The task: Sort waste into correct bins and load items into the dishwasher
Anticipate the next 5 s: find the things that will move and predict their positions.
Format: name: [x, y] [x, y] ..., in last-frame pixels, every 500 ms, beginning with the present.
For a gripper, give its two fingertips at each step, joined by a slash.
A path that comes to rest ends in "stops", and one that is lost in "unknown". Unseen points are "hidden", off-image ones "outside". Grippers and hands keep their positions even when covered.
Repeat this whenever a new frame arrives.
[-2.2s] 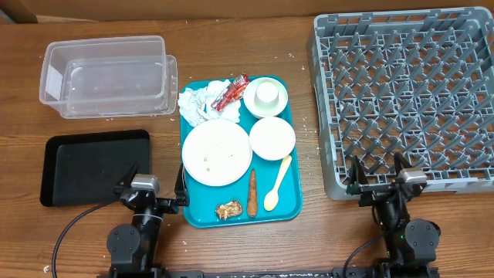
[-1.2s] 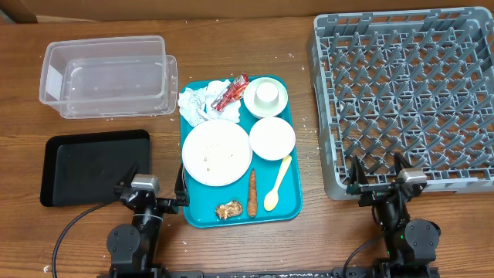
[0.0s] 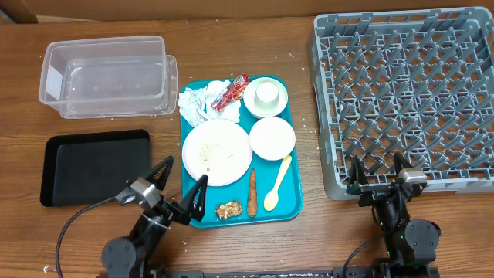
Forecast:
large white plate: [217, 152] [217, 152] [217, 152] [217, 152] [217, 152] [217, 152] [217, 151] [216, 150] [214, 151] [212, 150] [207, 137]
white rice: [208, 154] hidden hidden hidden hidden [210, 150] [210, 148] [211, 146] [209, 147] [208, 147] [205, 133]
robot's left gripper: [173, 158]/[205, 175] [183, 159]/[213, 169] [208, 127]/[234, 128] [214, 149]/[252, 154] [218, 156]/[254, 165] [219, 161]/[246, 174] [221, 166]/[243, 177] [229, 168]/[242, 174] [235, 171]/[239, 173] [238, 167]/[238, 167] [239, 151]/[239, 151]

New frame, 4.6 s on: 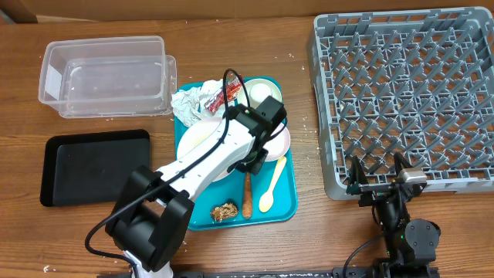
large white plate: [211, 150] [205, 134] [163, 140] [125, 144] [107, 143] [104, 143] [100, 142] [97, 141] [103, 141] [152, 136] [191, 142]
white rice: [208, 146] [205, 130] [164, 140] [127, 149] [108, 154] [110, 161] [111, 168] stops
robot's left gripper: [238, 163]/[238, 163] [238, 149]/[238, 149] [200, 135]/[200, 135] [158, 122]/[158, 122] [128, 119]/[128, 119] [120, 124]/[120, 124] [106, 122]/[106, 122] [87, 126]/[87, 126] [86, 122]/[86, 122] [142, 120]/[142, 120] [219, 135]/[219, 135]

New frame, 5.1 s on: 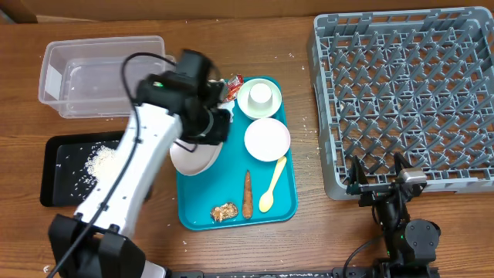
large white plate: [198, 144] [194, 152] [195, 152] [199, 152] [201, 152] [201, 152] [199, 152] [205, 152] [212, 152] stops
robot's left gripper: [223, 137]/[223, 137] [225, 148]/[225, 148] [228, 147]/[228, 147] [229, 148]/[234, 148] [225, 163]/[230, 163] [213, 154]/[214, 154] [221, 164]/[222, 164] [233, 151]/[233, 151] [237, 148]/[237, 148] [222, 146]/[238, 147] [243, 181]/[261, 184]

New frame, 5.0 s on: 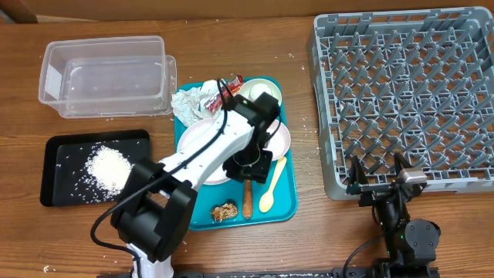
carrot: [248, 195] [248, 195] [248, 195] [246, 192] [245, 191] hidden [153, 135] stops
small white bowl: [267, 140] [267, 140] [267, 144] [269, 148] stops
robot's left gripper: [243, 181]/[261, 184] [240, 191]/[256, 193] [239, 195]/[254, 197] [241, 201]/[247, 202] [236, 167]/[245, 168] [152, 141]/[161, 137] [103, 158]/[113, 150] [133, 145]/[144, 137] [154, 148]/[176, 140] [151, 143]/[173, 135] [150, 154]/[170, 146]

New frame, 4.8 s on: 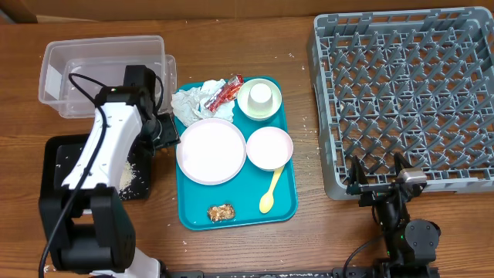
white rice: [109, 170] [109, 170] [107, 171] [96, 176] [93, 177] [93, 177] [93, 177] [93, 177] [93, 177] [93, 177] [97, 178]
carrot: [153, 135] [153, 135] [153, 135] [152, 136] [152, 137] [152, 138] [153, 139] hidden hidden [103, 164] hidden
black tray: [96, 168] [96, 168] [94, 168] [82, 171] stops
robot's left gripper: [152, 151]/[174, 143] [151, 149]/[171, 142] [153, 145]/[172, 138] [138, 154]/[156, 146] [150, 144]/[167, 133] [147, 149]/[162, 138] [152, 147]/[156, 143] [147, 147]/[151, 143] [113, 143]/[118, 138] [106, 169]/[113, 161] [129, 162]/[136, 157]

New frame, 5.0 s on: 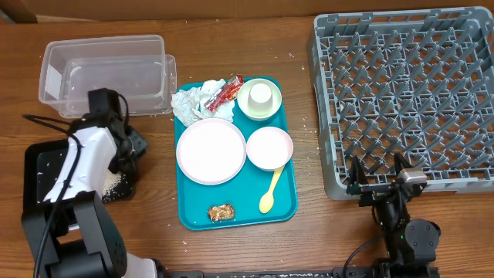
white rice: [96, 178] [109, 182] [123, 186] [124, 178] [121, 171] [116, 175] stops
black tray: [79, 171] [92, 176] [105, 181] [112, 170] [118, 157] [113, 165] [111, 168] stops
robot's left gripper: [128, 162]/[135, 155] [134, 165]/[135, 164] [156, 160]/[156, 160] [166, 157]/[166, 157] [170, 161]/[171, 161] [166, 166]/[166, 166] [151, 171]/[170, 167] [193, 181]/[213, 180] [211, 197]/[239, 199] [211, 205]/[237, 207] [213, 209]/[231, 211]

